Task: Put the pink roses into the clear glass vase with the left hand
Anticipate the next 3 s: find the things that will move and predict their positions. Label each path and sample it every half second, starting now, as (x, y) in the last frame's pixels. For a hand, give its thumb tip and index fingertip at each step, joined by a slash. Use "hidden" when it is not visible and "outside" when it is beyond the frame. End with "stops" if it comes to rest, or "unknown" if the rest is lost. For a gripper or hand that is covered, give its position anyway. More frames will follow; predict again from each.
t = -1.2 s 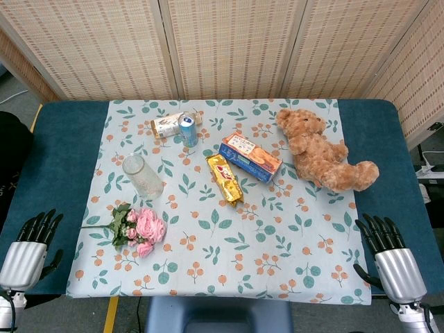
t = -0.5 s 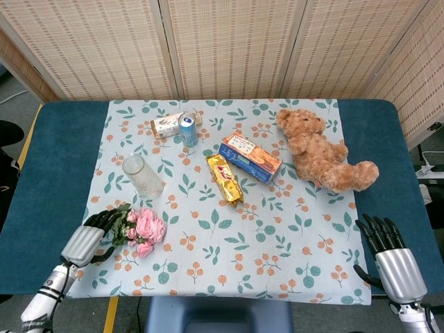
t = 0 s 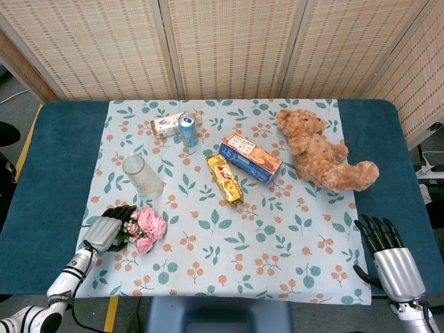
pink rose bouquet: (137, 227) (145, 223) (105, 191) (66, 125) (111, 107) (132, 121) (132, 139)
left robot hand: (125, 241)/(135, 207) (136, 239)/(139, 216) (105, 219)/(106, 207) (90, 155)/(87, 142) (124, 138)/(122, 127) (137, 148)/(134, 131) (137, 157)/(130, 117)

